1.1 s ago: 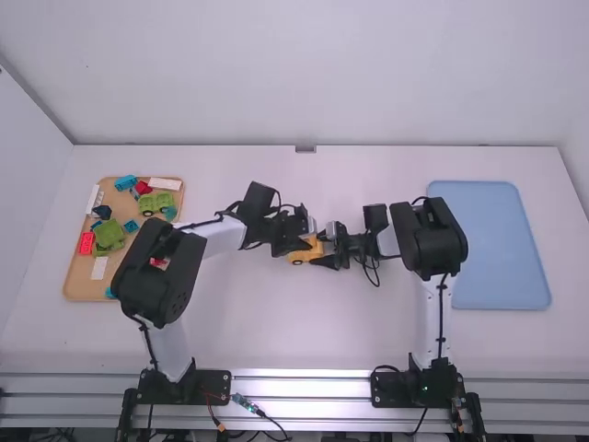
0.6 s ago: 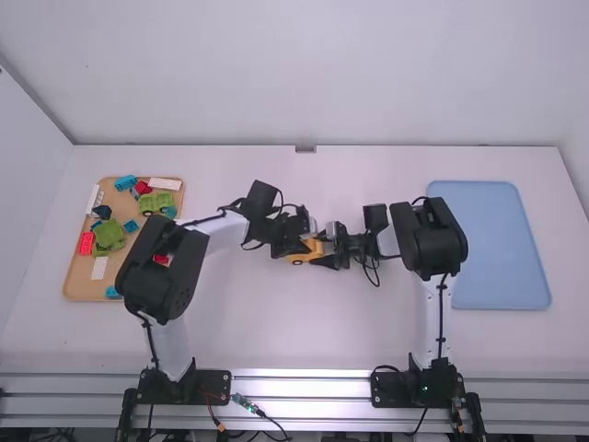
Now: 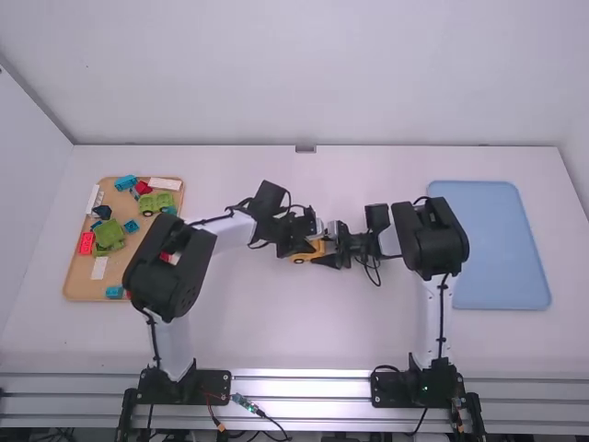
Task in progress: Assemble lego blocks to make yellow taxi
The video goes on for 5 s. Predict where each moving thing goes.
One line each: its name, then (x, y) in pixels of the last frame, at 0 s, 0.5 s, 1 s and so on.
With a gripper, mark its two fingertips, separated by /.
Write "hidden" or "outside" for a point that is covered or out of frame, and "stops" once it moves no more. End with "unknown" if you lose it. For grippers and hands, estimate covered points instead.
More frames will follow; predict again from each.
yellow lego taxi: (306, 249) (306, 249) (306, 249) (306, 249) (306, 249) (306, 250) (304, 249) (316, 238) (359, 212) (444, 212) (461, 232)
robot's left gripper: (314, 241)/(314, 249) (314, 241)/(315, 249) (313, 241)/(314, 249) (313, 240)/(314, 252) (309, 234)/(312, 265) (292, 208)/(293, 243) (254, 206)/(260, 238) (254, 198)/(263, 230) (255, 198)/(273, 226) (252, 194)/(274, 219) (251, 193)/(273, 218)
robot's right gripper: (311, 259)/(310, 240) (311, 259)/(311, 240) (311, 259)/(311, 240) (311, 259)/(311, 240) (310, 260)/(310, 241) (310, 265)/(309, 236) (297, 265)/(296, 234) (296, 257)/(296, 239) (340, 227)/(349, 212) (443, 218)/(463, 212) (454, 235)/(475, 236)

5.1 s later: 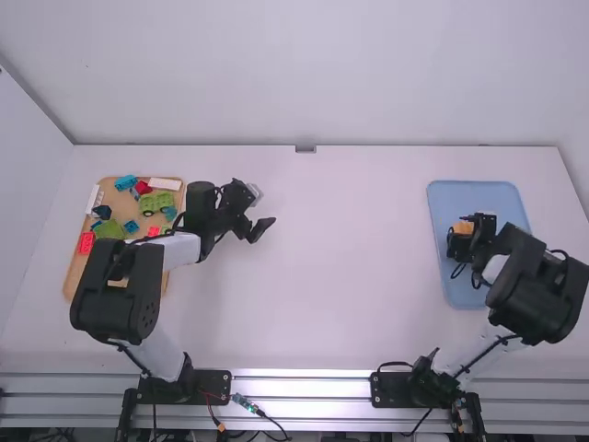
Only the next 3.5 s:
robot's left gripper: (251, 193)/(274, 218) (236, 209)/(264, 221) (214, 193)/(245, 196) (195, 190)/(221, 192) (195, 218)/(209, 219) (200, 257)/(201, 257) (202, 277)/(202, 277) (196, 263)/(196, 263)
robot's right gripper: (450, 235)/(478, 237) (447, 229)/(484, 234) (428, 202)/(466, 205) (401, 198)/(428, 199) (410, 222)/(425, 222) (414, 260)/(414, 260) (413, 269)/(413, 269) (419, 259)/(419, 259)

